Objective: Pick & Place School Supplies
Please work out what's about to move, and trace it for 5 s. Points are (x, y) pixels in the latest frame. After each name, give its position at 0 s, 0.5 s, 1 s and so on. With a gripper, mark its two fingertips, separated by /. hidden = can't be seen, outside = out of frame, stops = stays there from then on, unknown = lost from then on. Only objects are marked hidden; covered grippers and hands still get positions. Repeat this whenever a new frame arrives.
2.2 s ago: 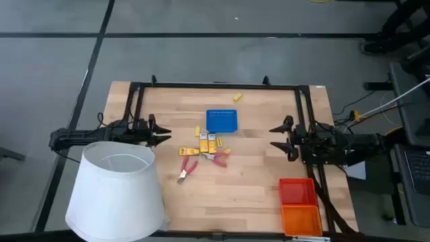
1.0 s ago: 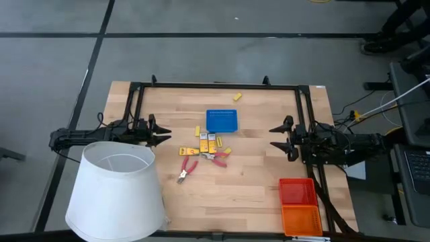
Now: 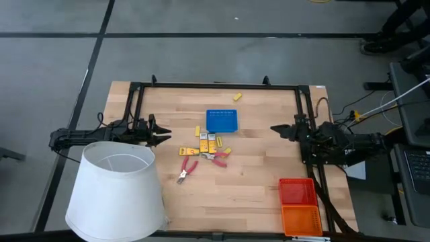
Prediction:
yellow and white packet: (189, 151) (189, 151) (189, 151) (189, 151) (189, 151) (189, 151) hidden (189, 151) hidden hidden (205, 134)
robot's left gripper: (172, 132)/(172, 137) (170, 126)/(170, 129) (147, 117)/(143, 120) (175, 104)/(177, 107) (177, 136)/(179, 140) (178, 145)/(179, 151) (182, 148)/(181, 159) (185, 145)/(185, 156) (184, 148)/(184, 156) (185, 147)/(186, 153) (201, 138)/(202, 144)
robot's right gripper: (276, 127)/(271, 127) (293, 114)/(283, 113) (287, 125)/(276, 121) (252, 125)/(252, 120) (245, 138)/(247, 134) (241, 136)/(242, 132) (246, 135)/(246, 130) stops

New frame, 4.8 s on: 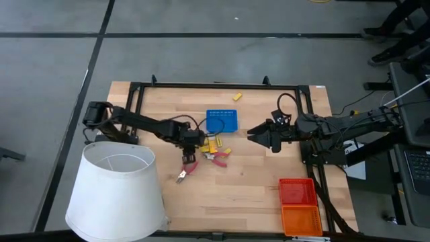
yellow and white packet: (200, 143) (213, 119) (219, 118) (219, 120) (220, 123) stops
robot's left gripper: (193, 143)/(194, 149) (209, 117)/(210, 123) (215, 117)/(215, 122) (217, 113)/(217, 121) (197, 129)/(198, 137) (194, 139)/(201, 143) (198, 143)/(205, 143) (201, 145)/(208, 145) stops
robot's right gripper: (247, 137)/(247, 132) (247, 134)/(247, 129) (247, 133)/(247, 128) (247, 132)/(247, 127) (248, 132)/(247, 128) (249, 136)/(248, 131) (250, 139)/(249, 132) (256, 136)/(254, 129) (259, 134)/(257, 128) stops

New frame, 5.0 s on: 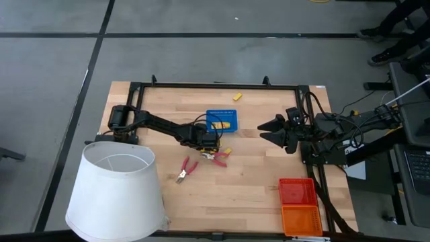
robot's left gripper: (202, 144)/(207, 145) (204, 145)/(204, 145) (203, 145)/(208, 146) (199, 145)/(207, 146) (200, 147)/(209, 148) (198, 148)/(206, 148) (200, 148)/(207, 149) (199, 149)/(206, 150) (194, 149)/(201, 150) (190, 146)/(196, 148) (189, 139)/(195, 140)

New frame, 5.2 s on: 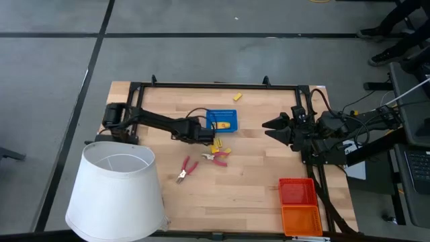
yellow and white packet: hidden (216, 120) (224, 120) stops
pink-handled pliers: (215, 158) (215, 158) (215, 158) (215, 158) (215, 158) (215, 158) (215, 158) (215, 158) (215, 158) (214, 162) (211, 169)
robot's left gripper: (191, 136)/(197, 137) (210, 121)/(217, 121) (218, 117)/(225, 118) (219, 118)/(226, 121) (205, 146)/(213, 148) (208, 147)/(217, 146) (210, 143)/(218, 142) (210, 145)/(218, 144) (211, 145)/(218, 144) (213, 145)/(217, 145) (219, 131)/(223, 131)
robot's right gripper: (265, 132)/(262, 125) (264, 128)/(262, 122) (265, 127)/(263, 121) (265, 125)/(263, 119) (265, 122)/(264, 117) (267, 128)/(264, 122) (272, 133)/(267, 125) stops

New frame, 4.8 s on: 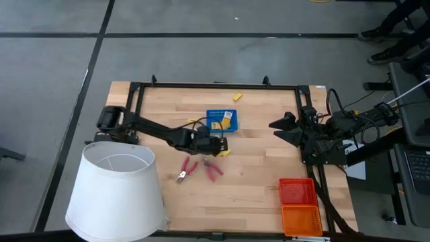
small yellow eraser: (193, 120) hidden (193, 120) (193, 120) (193, 120) (193, 120) (193, 120) (195, 116) (201, 117) (218, 134) (219, 143)
robot's left gripper: (217, 146)/(220, 145) (218, 114)/(222, 113) (210, 115)/(219, 116) (191, 135)/(197, 142) (187, 123)/(187, 131) (195, 119)/(193, 126) (192, 118)/(191, 125) (192, 120)/(191, 122) (205, 118)/(205, 120) (216, 137)/(215, 138) (218, 147)/(217, 148)
robot's right gripper: (274, 132)/(269, 125) (274, 133)/(269, 126) (274, 132)/(269, 125) (274, 130)/(269, 123) (274, 129)/(270, 122) (274, 122)/(270, 117) (274, 118)/(271, 114) (274, 117)/(271, 113) (263, 128)/(260, 123) (256, 155)/(251, 140) (234, 151)/(233, 135)

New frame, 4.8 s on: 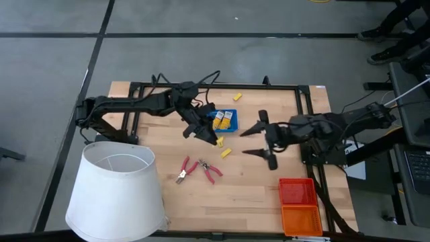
small yellow eraser: (219, 140) (219, 147) (219, 147) (219, 148) (224, 154) (252, 179) (281, 204) (303, 224) (299, 222) (295, 221) (292, 219)
robot's left gripper: (218, 143)/(217, 144) (218, 149)/(217, 150) (218, 149)/(217, 150) (218, 149)/(217, 150) (216, 134)/(215, 138) (188, 127)/(188, 132) (189, 134)/(190, 137) (191, 140)/(192, 143) (191, 143)/(193, 147) stops
robot's right gripper: (241, 151)/(239, 135) (226, 155)/(224, 139) (221, 154)/(219, 141) (220, 148)/(220, 147) (221, 153)/(221, 152) (252, 170)/(252, 169) (284, 197)/(285, 196) (306, 225)/(306, 224) (314, 227)/(314, 225) (298, 221)/(302, 210) (255, 173)/(259, 164)

